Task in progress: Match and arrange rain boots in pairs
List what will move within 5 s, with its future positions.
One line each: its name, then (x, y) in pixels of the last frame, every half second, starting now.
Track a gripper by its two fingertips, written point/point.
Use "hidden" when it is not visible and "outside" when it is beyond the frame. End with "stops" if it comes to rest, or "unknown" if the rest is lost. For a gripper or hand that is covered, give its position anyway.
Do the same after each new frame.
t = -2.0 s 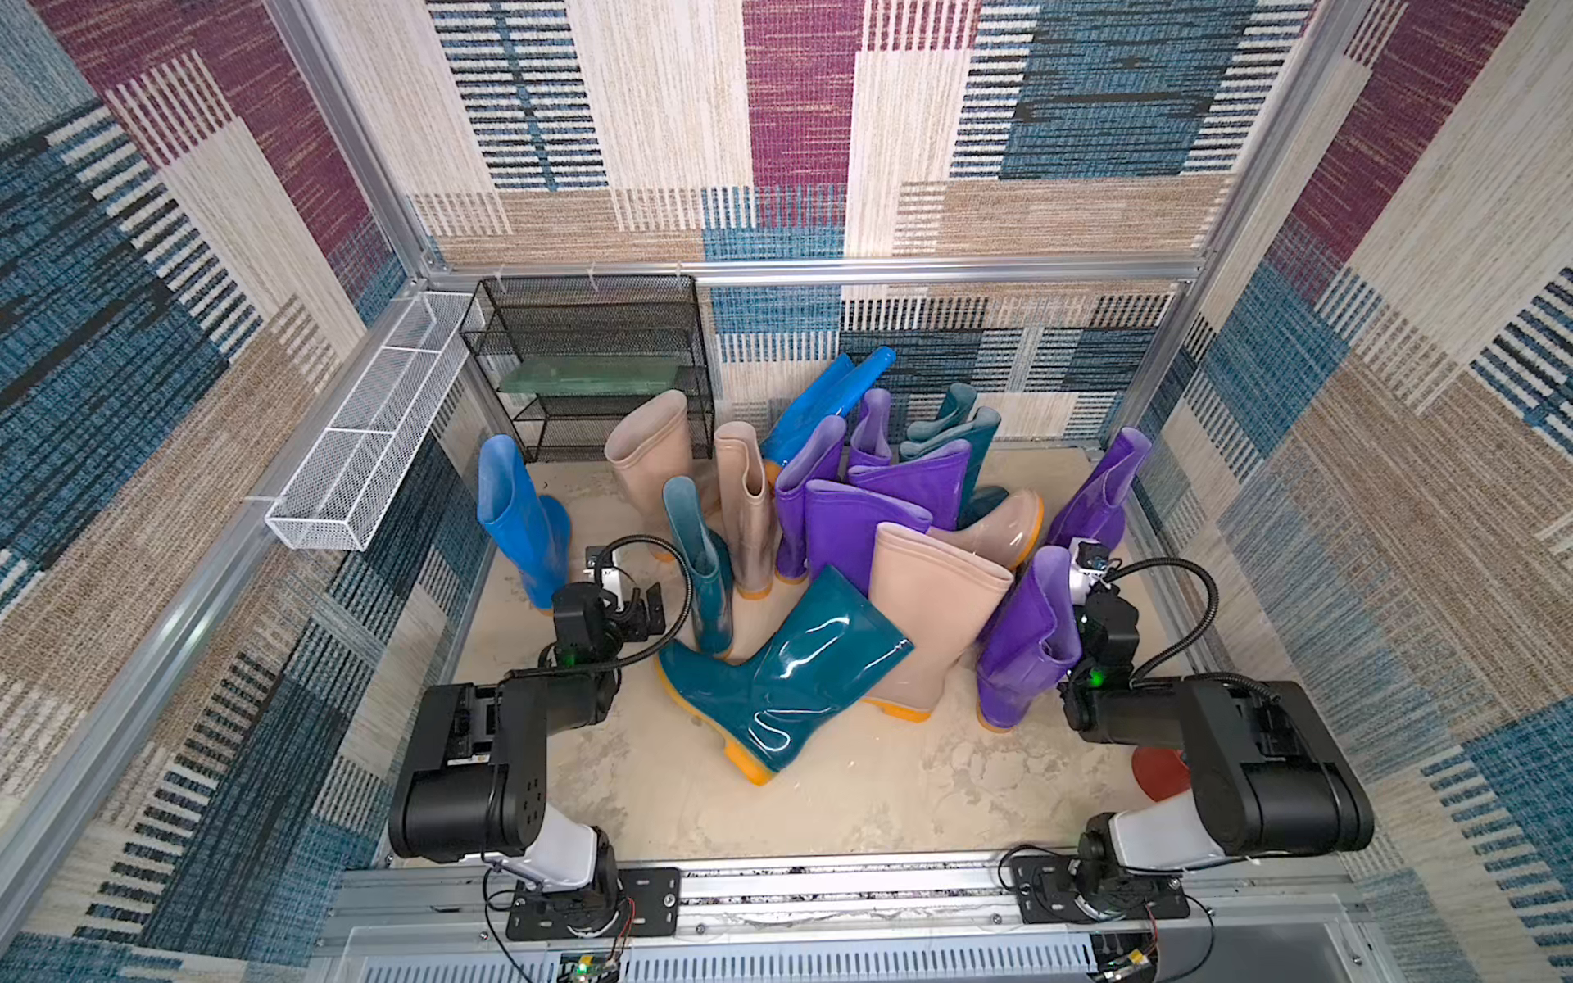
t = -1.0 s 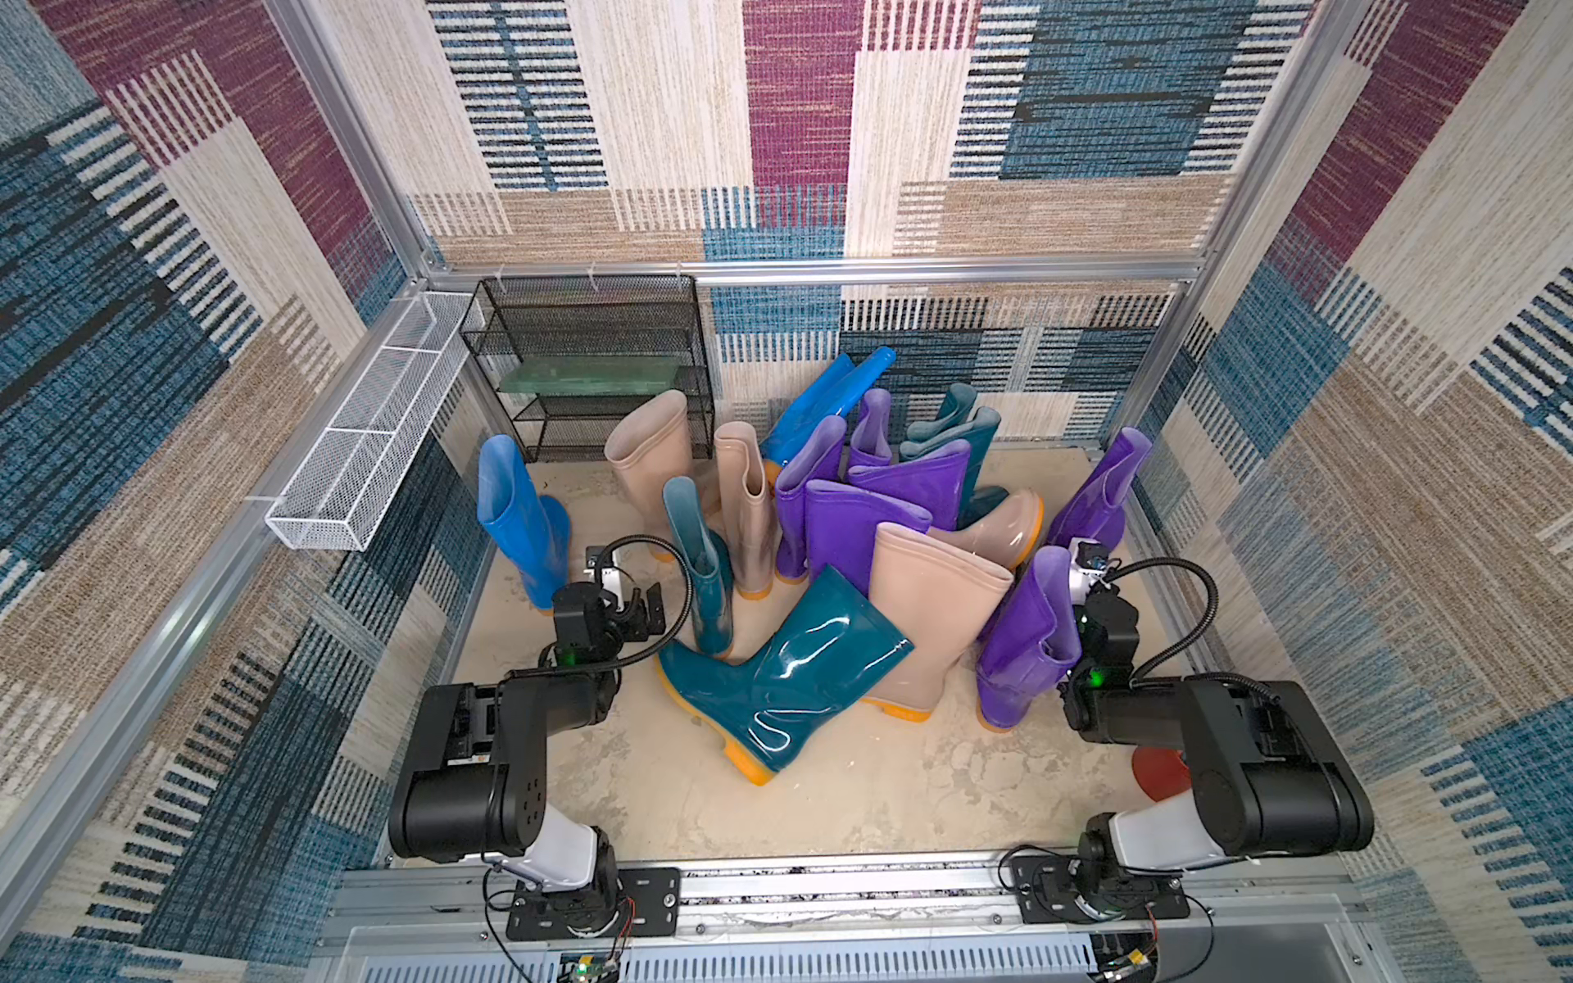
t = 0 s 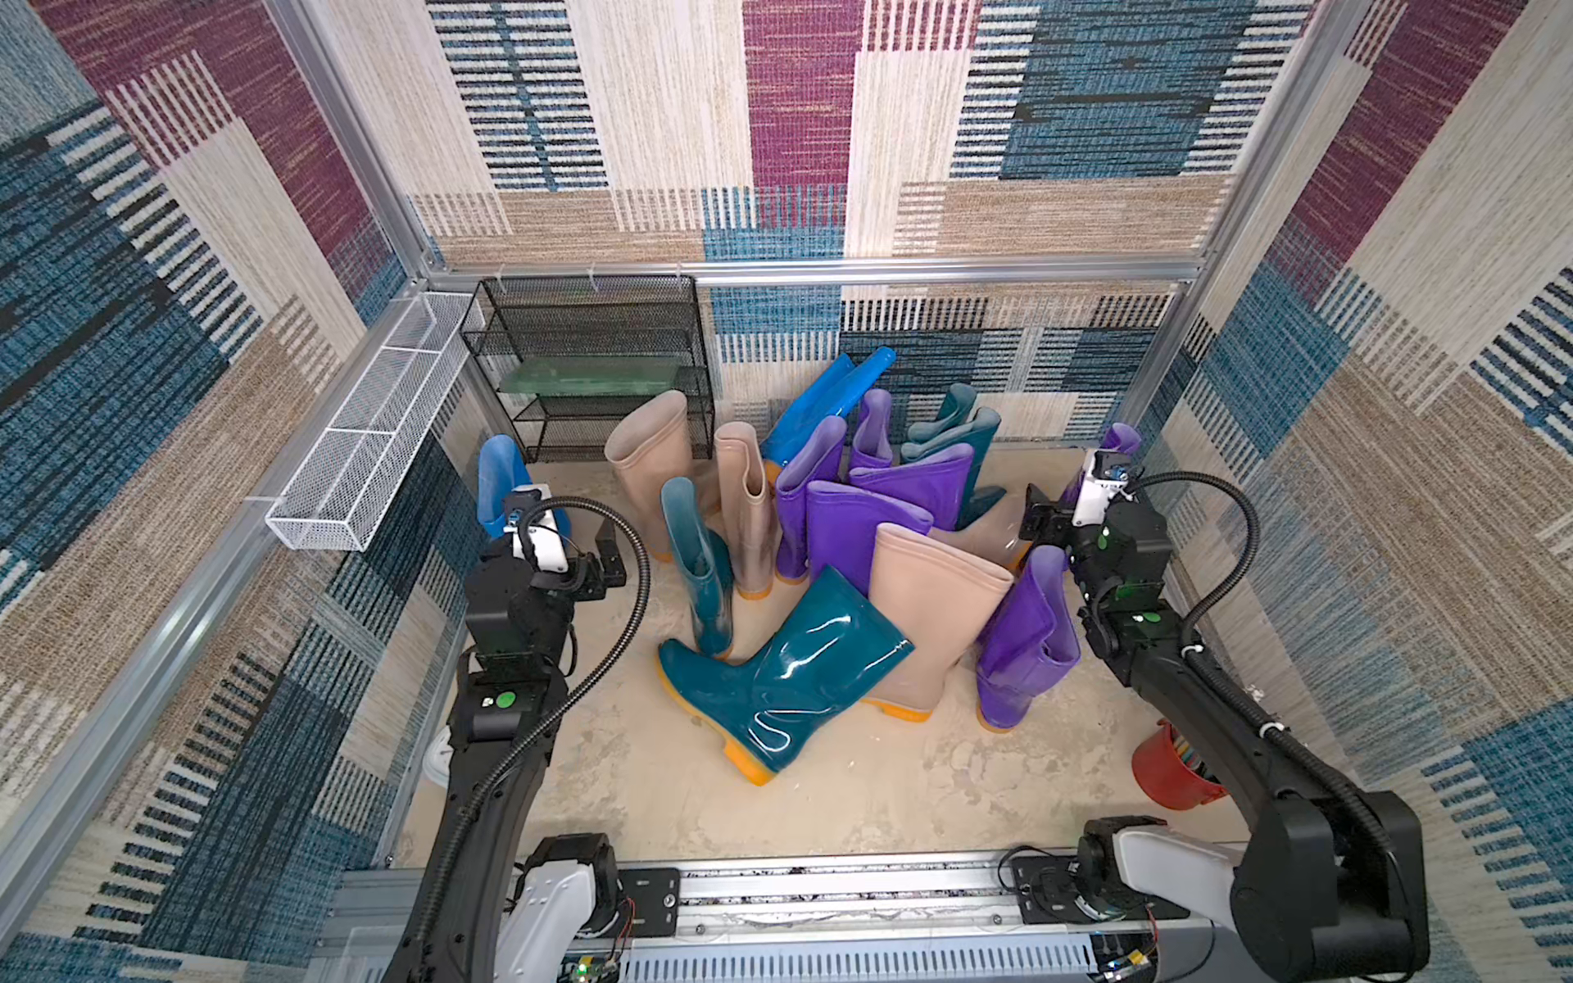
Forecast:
blue rain boot: (818, 415) (818, 415) (818, 415) (818, 415) (818, 415) (816, 410) (813, 386) (810, 363) (792, 354) (706, 380) (597, 488)
robot's left gripper: (531, 524)/(609, 519) (535, 511)/(609, 495) (628, 443)/(678, 438) (794, 360)/(830, 371) (832, 383)/(865, 395) (850, 391)/(851, 392) (834, 352)/(837, 354) (819, 297)/(824, 299) (794, 299)/(799, 300) (665, 305)/(672, 306) (578, 432)/(585, 433)
robot's right gripper: (1030, 487)/(1097, 490) (1052, 435)/(1113, 453) (998, 449)/(1050, 456) (993, 476)/(1040, 489) (988, 480)/(1036, 493) (990, 483)/(1039, 495) (981, 479)/(1026, 490) (878, 452)/(927, 446) (793, 431)/(845, 418) (833, 436)/(886, 418) (837, 465)/(888, 443)

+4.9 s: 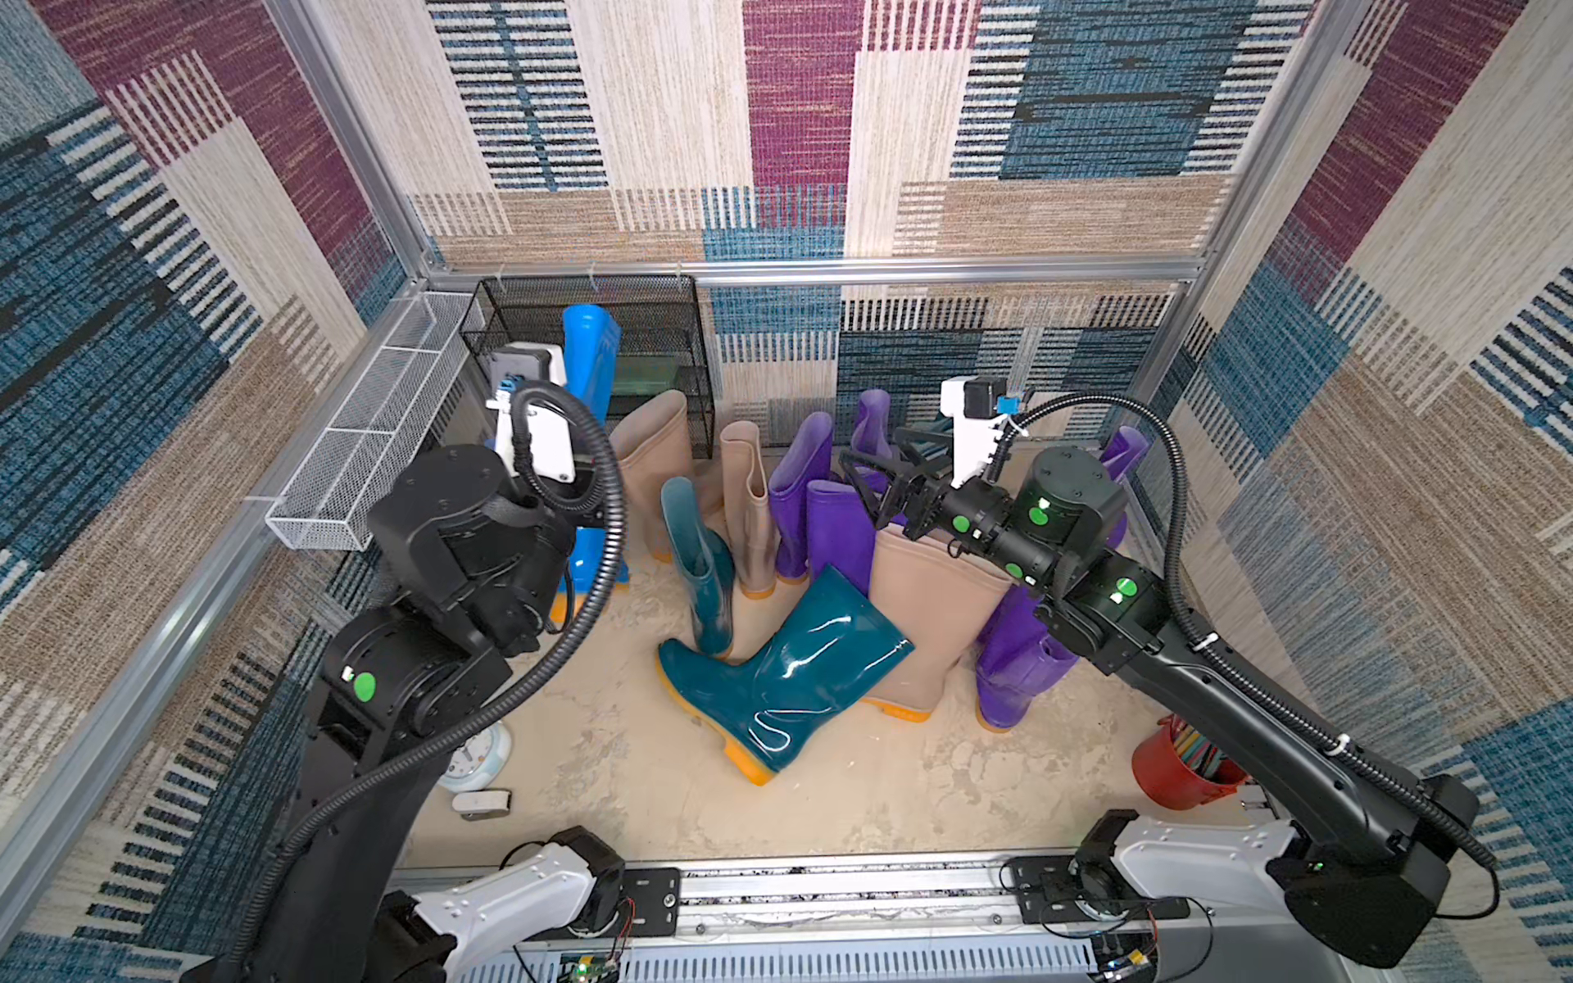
blue rain boot: (585, 467) (600, 511) (585, 514) (573, 491) (597, 528) (583, 631) (582, 627) (584, 609) (585, 570) (589, 525) (595, 510)
robot's left gripper: (578, 409)/(585, 410) (547, 469)/(552, 469) (561, 457)/(566, 457) (569, 428)/(573, 428) (582, 492)/(586, 491) (548, 575)/(590, 564) (515, 578)/(588, 554) (560, 590)/(583, 585) (564, 517)/(568, 517) (571, 474)/(576, 474) (587, 458)/(594, 459)
robot's right gripper: (842, 456)/(894, 434) (826, 487)/(875, 465) (807, 479)/(857, 462) (826, 468)/(874, 460) (811, 488)/(858, 476) (815, 525)/(860, 506) (829, 539)/(877, 519) (835, 555)/(885, 535) (845, 546)/(895, 530) stops

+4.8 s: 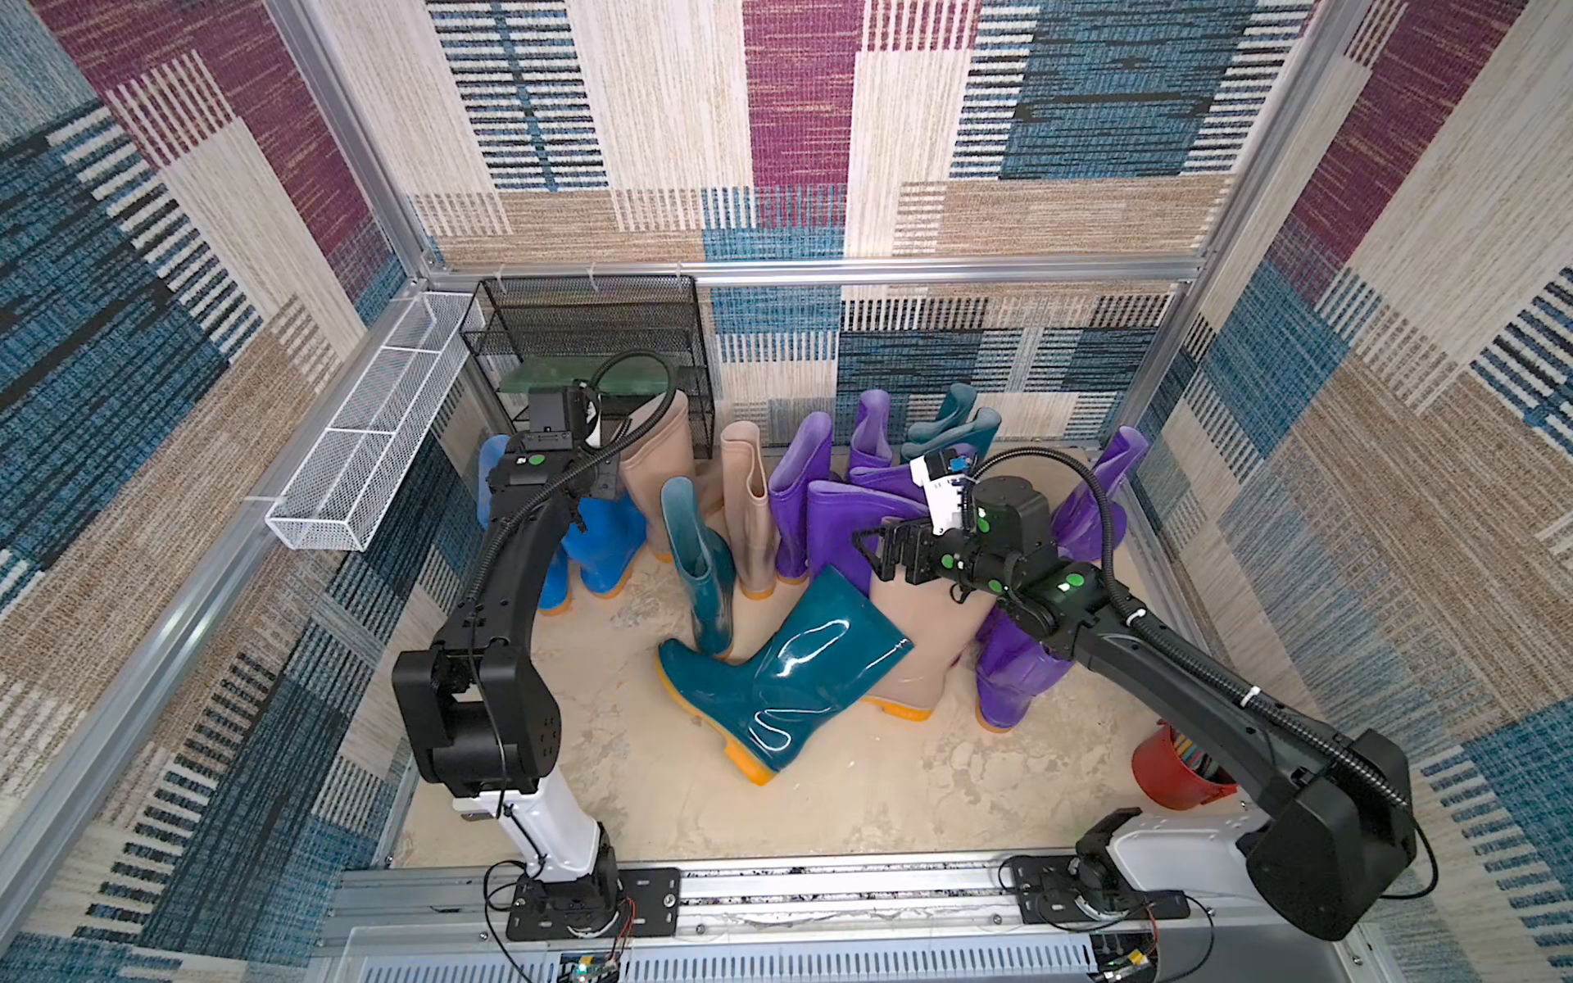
glossy teal rain boot: (789, 676) (789, 676) (789, 676) (789, 676) (789, 676) (789, 676) (789, 676) (789, 676) (779, 681) (742, 701) (690, 727)
wide beige rain boot: (919, 622) (919, 622) (919, 622) (919, 622) (919, 622) (919, 622) (919, 622) (919, 622) (914, 627) (900, 644) (892, 654)
robot's left gripper: (585, 466)/(589, 466) (529, 425)/(596, 425) (450, 483)/(518, 467) (503, 469)/(508, 468) (543, 450)/(548, 450) (482, 421)/(550, 415) (656, 523)/(717, 527) (625, 609)/(687, 607) (603, 613)/(666, 605) (597, 602)/(659, 594) (597, 639)/(654, 623)
robot's right gripper: (852, 537)/(899, 527) (845, 534)/(893, 521) (849, 548)/(893, 532) (849, 553)/(893, 536) (844, 545)/(889, 528) (852, 534)/(900, 515) (852, 606)/(907, 589) (865, 664)/(915, 668) (861, 644)/(895, 653) (815, 680)/(819, 679) (704, 801)/(728, 768)

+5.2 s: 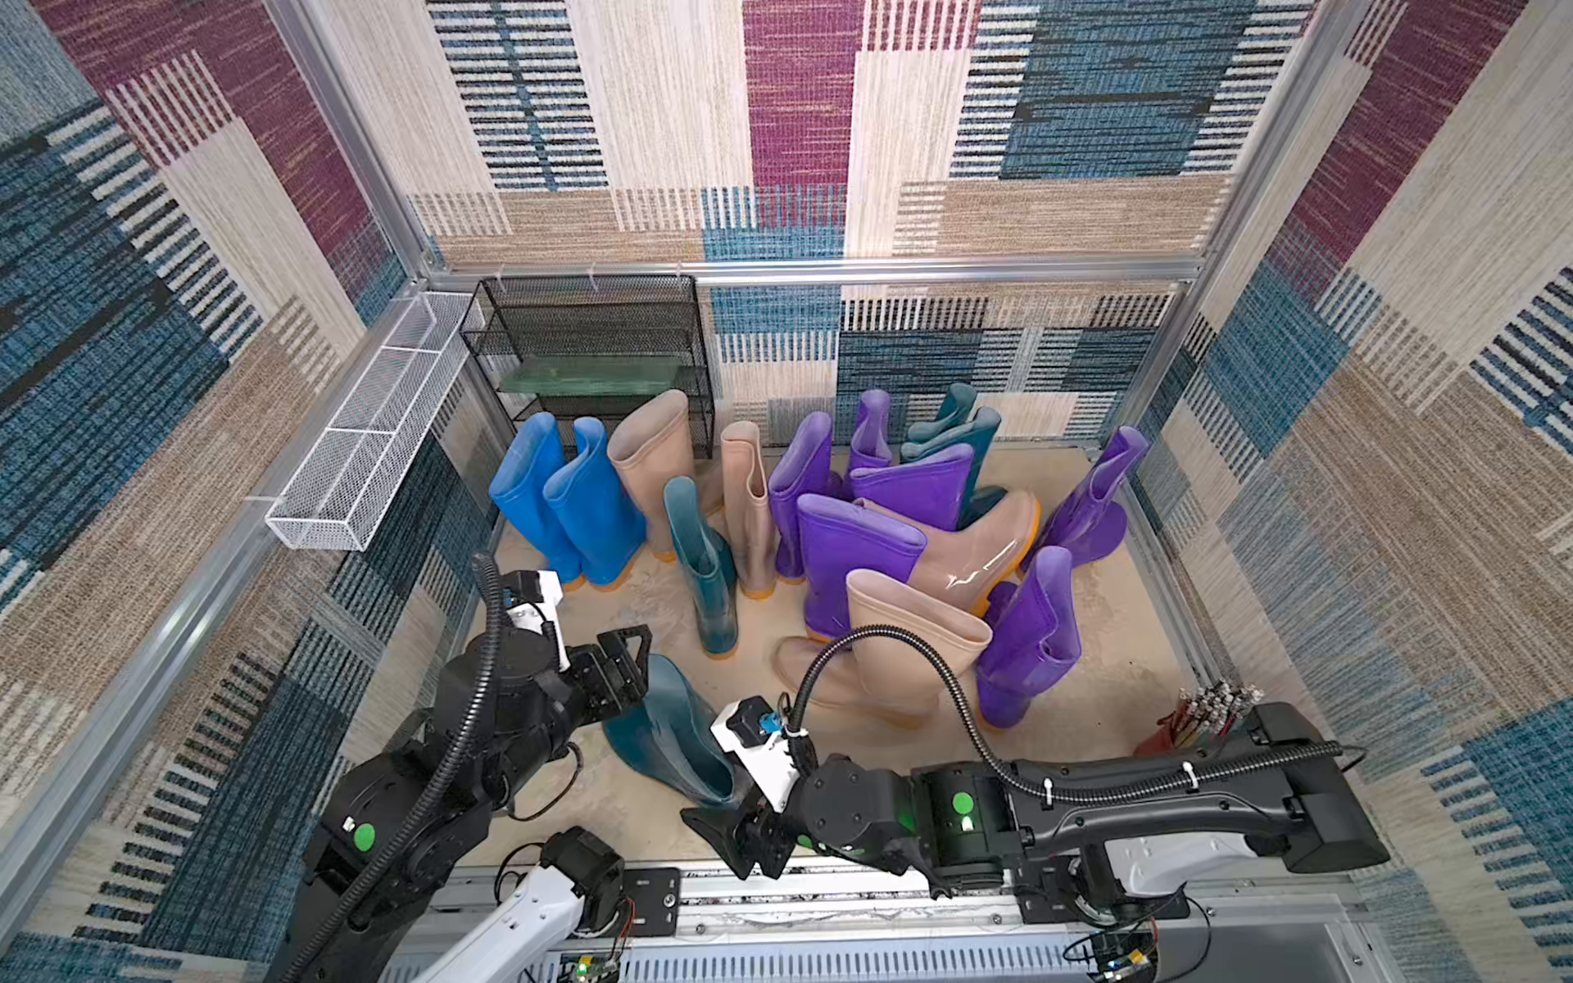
glossy teal rain boot: (673, 735) (680, 739) (683, 740) (679, 735) (656, 693) (631, 647) (627, 656) (615, 649) stops
teal rain boot: (703, 565) (703, 565) (703, 565) (703, 565) (703, 565) (703, 565) (703, 565) (703, 565) (695, 577) (683, 617) (678, 639)
robot's left gripper: (596, 648)/(650, 631) (628, 674)/(664, 652) (658, 695)/(696, 650) (668, 691)/(678, 678) (642, 626)/(646, 624) (613, 614)/(617, 614) (601, 606)/(605, 606) (583, 600)/(587, 600) (552, 590)/(588, 587) (555, 572)/(601, 566) (588, 493)/(640, 487)
robot's right gripper: (685, 815)/(726, 755) (766, 700)/(829, 645) (839, 631)/(900, 598) (856, 638)/(915, 604) (843, 637)/(900, 601) (837, 645)/(891, 606) (773, 644)/(829, 604) (676, 611)/(738, 581) (696, 605)/(701, 602) (678, 668)/(682, 665) (705, 592)/(769, 557)

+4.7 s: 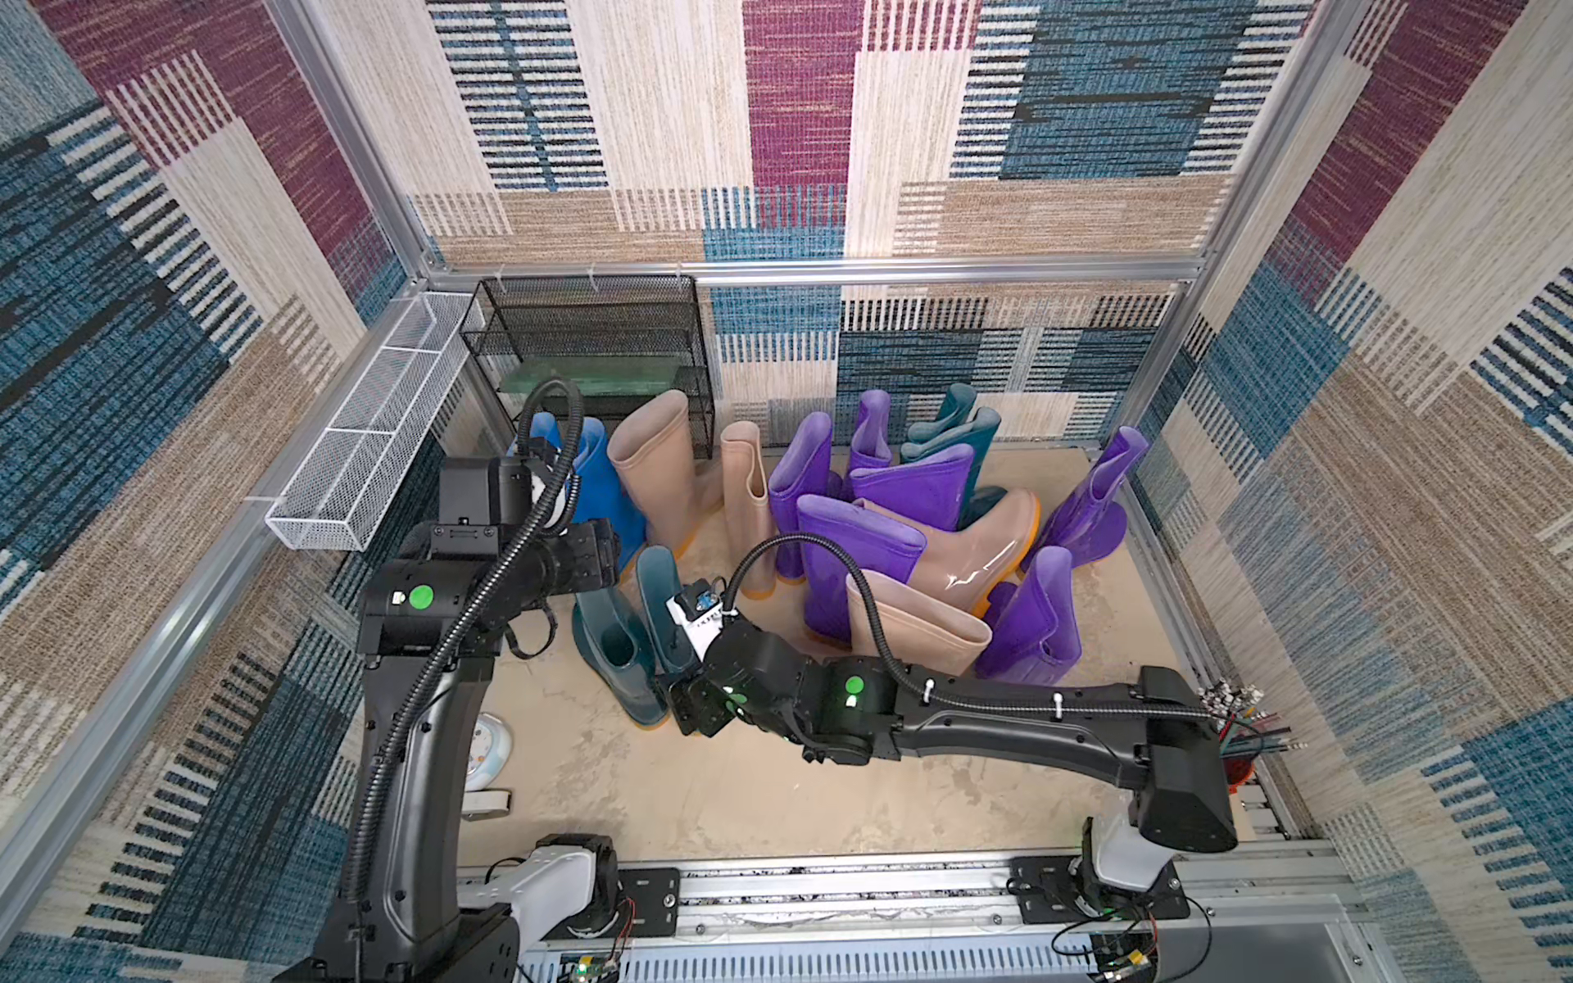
robot's left gripper: (565, 549)/(619, 543) (605, 468)/(643, 466) (620, 485)/(622, 485) (645, 489)/(647, 489) (685, 484)/(731, 479) (719, 507)/(769, 509) (714, 496)/(717, 496) (681, 464)/(700, 466) (728, 496)/(787, 497) (703, 468)/(707, 468) (670, 479)/(674, 479)
robot's right gripper: (656, 680)/(706, 641) (757, 526)/(821, 501) (720, 487)/(772, 469) (728, 476)/(741, 472) (722, 449)/(780, 433) (789, 434)/(845, 428) (825, 433)/(827, 433) (841, 431)/(844, 431) (823, 428)/(870, 424) (857, 457)/(914, 447) (869, 460)/(926, 450)

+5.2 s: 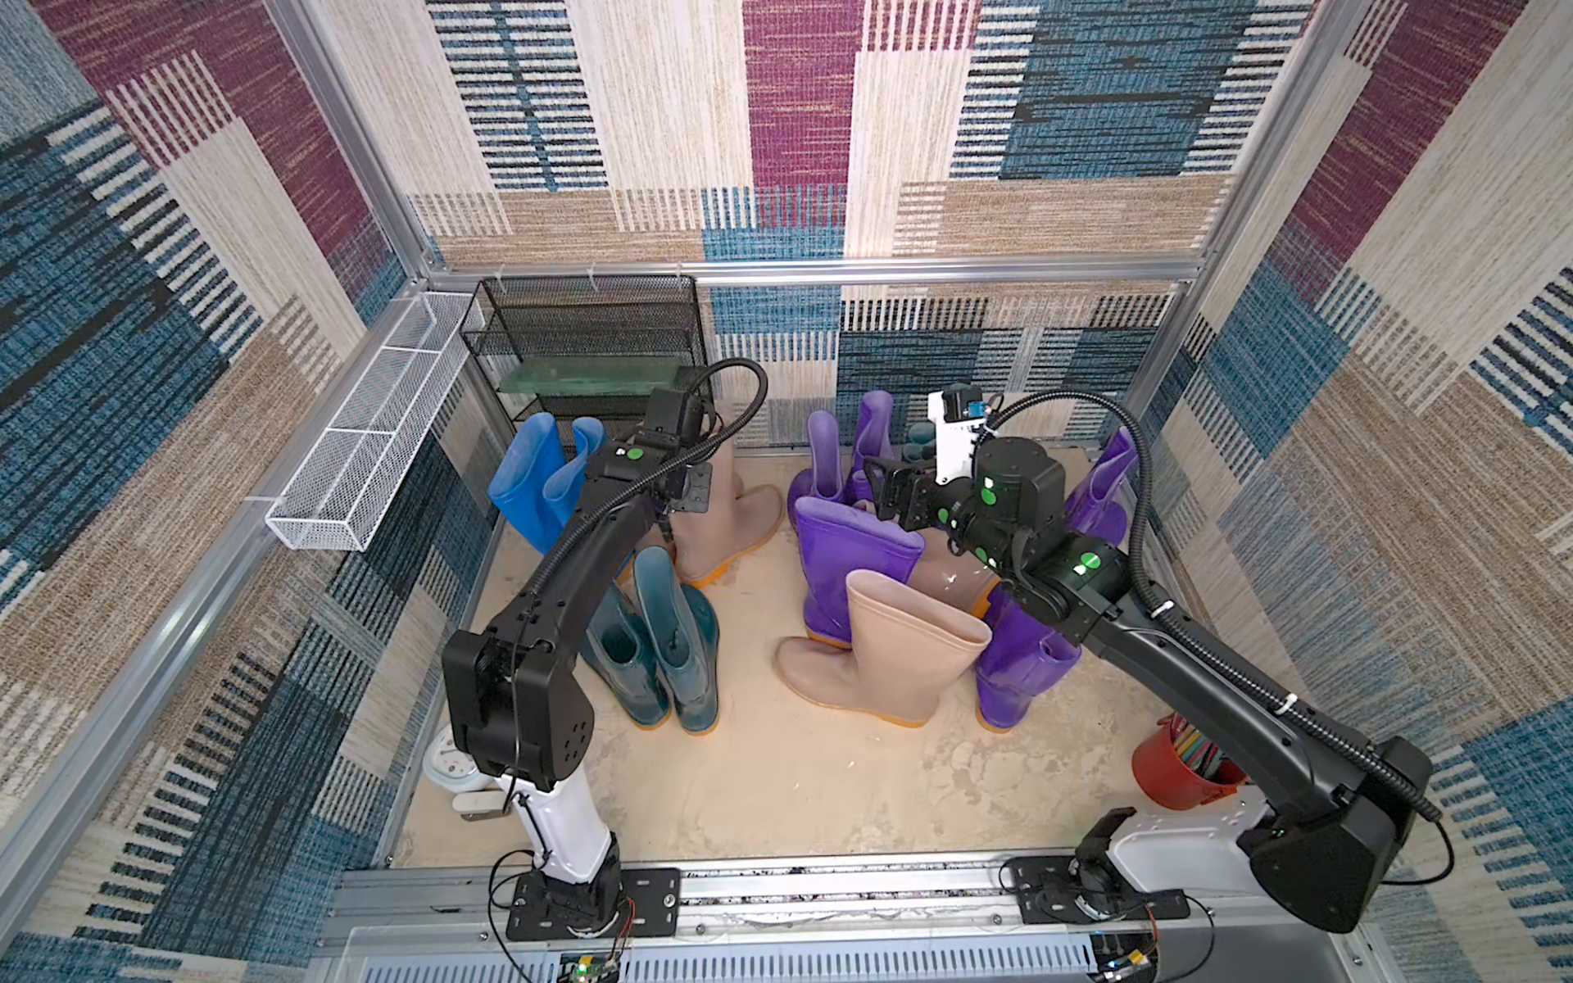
wide purple rain boot: (850, 568) (850, 568) (845, 571) (822, 565) (809, 565) stops
robot's left gripper: (670, 485)/(679, 486) (724, 436)/(774, 441) (808, 484)/(833, 487) (780, 446)/(784, 448) (758, 451)/(784, 458) (728, 463)/(790, 478) (696, 497)/(760, 511) (699, 503)/(761, 517) (725, 511)/(784, 530) (705, 502)/(767, 520) (705, 497)/(767, 516)
robot's right gripper: (866, 461)/(923, 451) (897, 436)/(956, 431) (907, 450)/(967, 447) (907, 447)/(967, 444) (879, 434)/(940, 430) (844, 406)/(894, 407) (846, 411)/(850, 411) (827, 411)/(832, 411) (840, 394)/(890, 391) (858, 584)/(914, 545) (888, 625)/(892, 623)

